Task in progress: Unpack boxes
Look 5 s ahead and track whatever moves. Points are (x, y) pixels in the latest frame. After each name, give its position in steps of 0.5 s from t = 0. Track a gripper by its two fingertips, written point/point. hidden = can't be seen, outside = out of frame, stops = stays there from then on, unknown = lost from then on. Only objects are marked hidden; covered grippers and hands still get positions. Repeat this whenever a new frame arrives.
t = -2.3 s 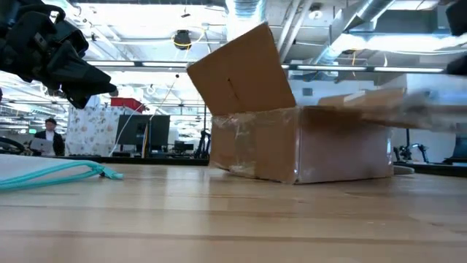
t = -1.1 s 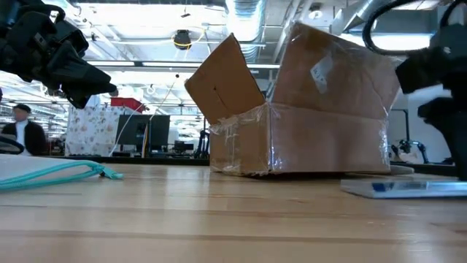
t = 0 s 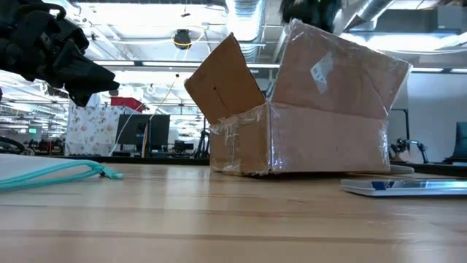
brown cardboard box: (298, 114) (298, 114) (298, 114) (301, 114) (292, 113) (292, 113) (291, 113) (290, 113) (291, 114) (282, 108) (282, 108)
robot's right gripper: (294, 70)/(307, 76) (315, 126)/(309, 123) (334, 149)/(326, 144) (322, 162)/(317, 160) (295, 139)/(300, 141) (307, 156)/(316, 158) (299, 154)/(310, 157) (297, 168)/(311, 170) (300, 167)/(310, 169) (296, 80)/(296, 81) (281, 68)/(282, 71)

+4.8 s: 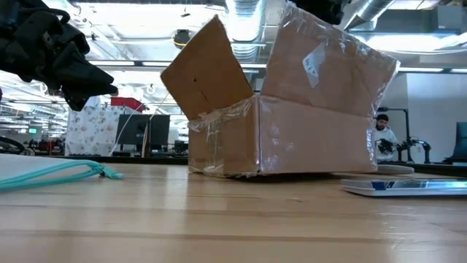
robot's right gripper: (298, 55)/(298, 56) (271, 101)/(276, 108) (244, 91)/(255, 101) (238, 87)/(251, 97) (257, 99)/(271, 108) (259, 121)/(273, 125) (259, 151)/(273, 151) (261, 175)/(274, 171) (269, 174)/(279, 171) (275, 94)/(283, 100) (338, 29)/(337, 45)

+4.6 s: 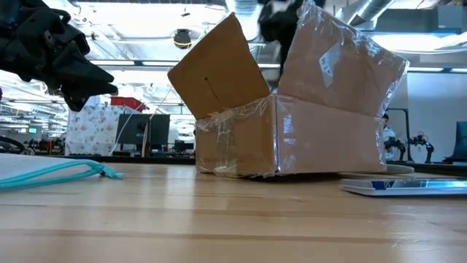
brown cardboard box: (289, 107) (289, 107) (289, 107) (289, 107) (289, 107) (289, 107) (292, 107) (298, 107) (305, 107) (310, 106) (312, 106)
small flat white box: hidden (406, 17) (439, 47) (447, 140) (435, 172) stops
robot's right gripper: (286, 79)/(293, 87) (359, 19)/(355, 38) outside/(458, 56) (466, 136)/(454, 146) (442, 6)/(429, 55) (289, 42)/(297, 58) (290, 150)/(295, 144) (295, 162)/(301, 152) (299, 165)/(304, 160) (314, 162)/(316, 156) (304, 138)/(306, 135)

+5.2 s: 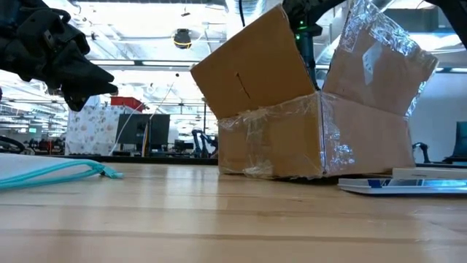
brown cardboard box: (312, 106) (314, 106) (315, 106) (316, 106) (316, 106) (316, 106) (316, 106) (316, 106) (318, 107) (323, 111) (317, 109)
robot's right gripper: (308, 140)/(308, 136) (316, 159)/(318, 156) (320, 163)/(321, 160) (317, 75)/(321, 83) outside/(425, 9) outside outside outside (362, 25)/(366, 55) (387, 92)/(389, 110) (329, 100)/(345, 119)

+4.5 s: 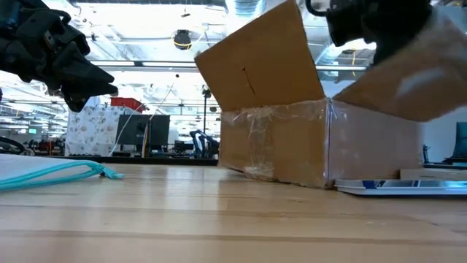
brown cardboard box: (323, 111) (317, 109) (310, 108) (307, 108) (308, 111) (309, 115) stops
white mesh pouch with teal zipper: (36, 172) (36, 172) (36, 172) (36, 172) (36, 172) (36, 172) (36, 172) (36, 173) (36, 174) (29, 172) (29, 157)
robot's left gripper: (116, 91)/(113, 84) (116, 91)/(113, 84) (116, 91)/(113, 84) (117, 89)/(114, 81) (122, 50)/(116, 40) (112, 55)/(104, 44) (76, 117)/(76, 111) (84, 155)/(88, 156) (72, 169)/(80, 173) (57, 174)/(61, 177) (59, 146)/(59, 146)
robot's right gripper: (387, 92)/(389, 110) (329, 100)/(345, 119) (271, 75)/(283, 98) (269, 61)/(277, 85) (277, 57)/(285, 85) (340, 69)/(326, 93) (372, 99)/(345, 115) (372, 99)/(341, 114) (369, 98)/(340, 113) (361, 94)/(334, 111) (362, 94)/(335, 111)

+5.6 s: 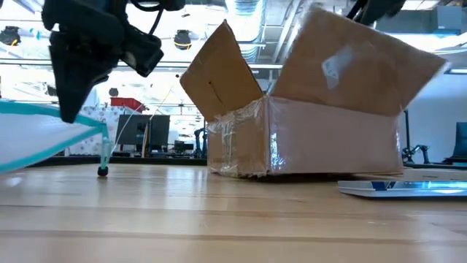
flat glossy plastic package: (413, 188) (413, 188) (413, 188) (407, 185) (363, 143) (263, 112) (142, 154) (113, 151) (109, 217) stops
white mesh pouch with teal zipper: (34, 135) (37, 136) (40, 136) (42, 136) (45, 136) (49, 136) (54, 139) (56, 134) (58, 139) (61, 142) (65, 162)
robot's left gripper: (66, 120)/(66, 120) (77, 122)/(77, 122) (79, 122)/(79, 122) (81, 121)/(81, 121) (81, 121)/(81, 121) (109, 120)/(109, 120) (120, 120)/(120, 120) (118, 118)/(118, 118) (122, 120)/(122, 120) (131, 117)/(131, 117) (122, 102)/(119, 95)
robot's right gripper: (366, 20)/(338, 56) outside outside/(458, 146) outside/(428, 203) (389, 159)/(372, 169) (215, 95)/(227, 126) (109, 146)/(142, 175) (85, 128)/(125, 161) (197, 142)/(213, 159) (268, 180)/(267, 179) (305, 181)/(275, 171)

